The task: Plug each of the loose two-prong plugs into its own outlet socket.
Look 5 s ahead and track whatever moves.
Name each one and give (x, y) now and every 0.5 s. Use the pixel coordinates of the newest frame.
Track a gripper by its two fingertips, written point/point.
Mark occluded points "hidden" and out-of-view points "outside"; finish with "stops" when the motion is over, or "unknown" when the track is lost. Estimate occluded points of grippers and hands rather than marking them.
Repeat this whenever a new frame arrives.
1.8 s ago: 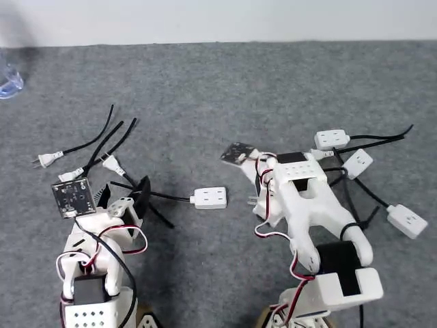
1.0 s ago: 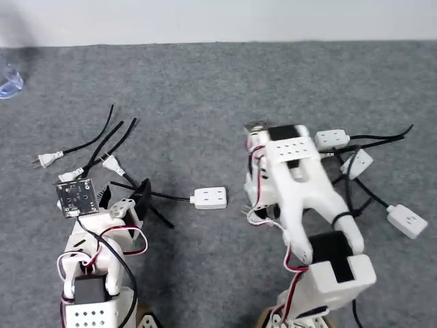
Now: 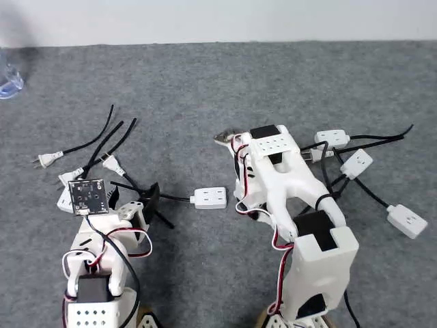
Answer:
right gripper: (265, 215)/(278, 200) (266, 215)/(277, 199) (264, 215)/(273, 199) (280, 207)/(290, 191) (279, 208)/(288, 191) (269, 208)/(277, 191) (268, 204)/(276, 187) (276, 199)/(284, 182) (272, 206)/(278, 188) (266, 214)/(270, 195) (261, 209)/(267, 190)

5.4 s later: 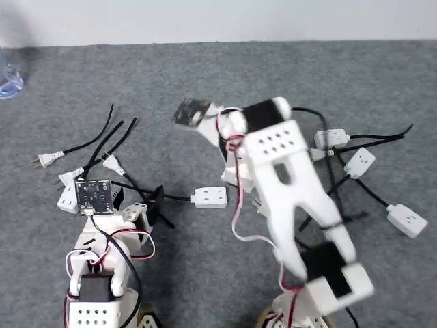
white two-prong plug with black cord: (267, 209) (267, 209) (267, 209) (267, 209) (267, 207) (268, 205) (274, 202) (274, 201) (272, 203) stops
right gripper: (249, 191)/(260, 173) (282, 207)/(298, 196) (283, 224)/(301, 215) (266, 219)/(281, 205) (267, 211)/(281, 198) (268, 210)/(282, 197) (274, 207)/(286, 194) (273, 206)/(284, 194) (271, 208)/(281, 196) (270, 209)/(279, 198) (269, 209)/(276, 199)

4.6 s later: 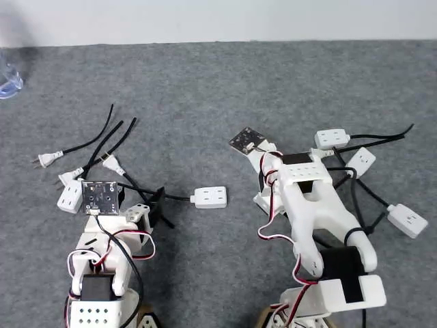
white two-prong plug with black cord: (272, 204) (269, 204) (268, 204) (268, 204) (259, 206) (243, 205) (228, 204) (216, 204) (218, 204) (218, 203) (220, 198)
left gripper: (124, 187)/(164, 187) (124, 187)/(164, 187) (124, 187)/(164, 187) (124, 187)/(164, 187) (149, 176)/(189, 178) (154, 174)/(194, 178) (159, 172)/(198, 178) (162, 171)/(202, 179) (160, 172)/(200, 181) (159, 173)/(199, 182) (154, 172)/(194, 177)
right gripper: (270, 209)/(279, 199) (268, 209)/(275, 200) (268, 209)/(274, 200) (268, 208)/(274, 199) (262, 212)/(263, 201) (246, 211)/(247, 200) (230, 210)/(232, 198) (218, 209)/(220, 197) (219, 209)/(221, 197) (220, 208)/(222, 197) (221, 203)/(224, 192)

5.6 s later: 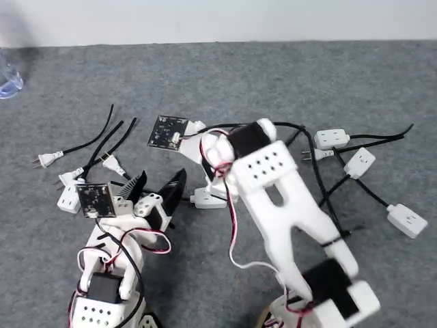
white two-prong plug with black cord: (222, 190) (231, 183) (268, 202) (281, 207) (289, 210) (287, 208) (287, 206) (287, 205) (284, 211) (280, 216) (277, 221)
right gripper: (223, 195)/(227, 184) (232, 188)/(236, 178) (268, 207)/(272, 197) (282, 212)/(286, 202) (290, 215)/(294, 206) (289, 213)/(292, 203) (288, 211)/(292, 201) (288, 210)/(293, 200) (285, 215)/(289, 206) (282, 221)/(284, 211) (280, 225)/(281, 215)

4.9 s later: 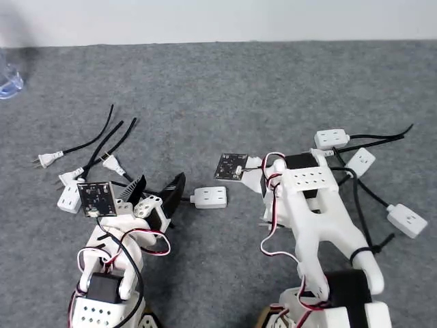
white two-prong plug with black cord: (277, 221) (278, 220) (280, 220) (280, 221) (281, 222) (285, 223) (288, 224) (285, 239) (283, 234) (275, 216) (275, 205)
right gripper: (279, 225)/(281, 215) (281, 225)/(281, 215) (284, 224)/(281, 214) (284, 225)/(281, 215) (285, 227)/(283, 216) (289, 227)/(286, 217) (292, 228)/(289, 218) (290, 242)/(286, 232) (287, 237)/(284, 227) (279, 221)/(277, 210) (278, 210)/(279, 200)

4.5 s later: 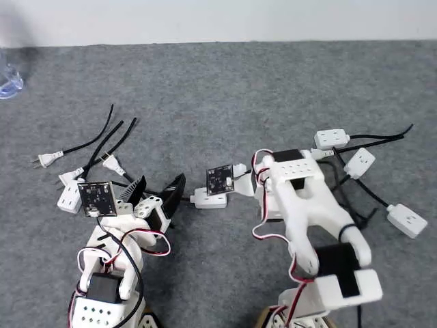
white two-prong plug with black cord: (275, 216) (275, 205) (275, 203) (274, 200) (274, 199) (274, 200) (273, 200) (261, 196) (235, 185) (217, 189) (217, 193)
left gripper: (143, 175)/(183, 173) (143, 175)/(183, 173) (143, 175)/(183, 173) (143, 175)/(183, 173) (143, 175)/(183, 173) (143, 175)/(183, 173) (143, 175)/(183, 173) (149, 176)/(189, 175) (164, 178)/(204, 181) (167, 178)/(207, 182) (167, 178)/(207, 183)
right gripper: (279, 221)/(277, 210) (278, 210)/(279, 200) (278, 207)/(278, 198) (277, 205)/(277, 195) (277, 203)/(277, 194) (277, 205)/(276, 195) (276, 205)/(275, 195) (264, 201)/(264, 191) (237, 191)/(240, 180) (218, 195)/(221, 184) (218, 199)/(221, 188)

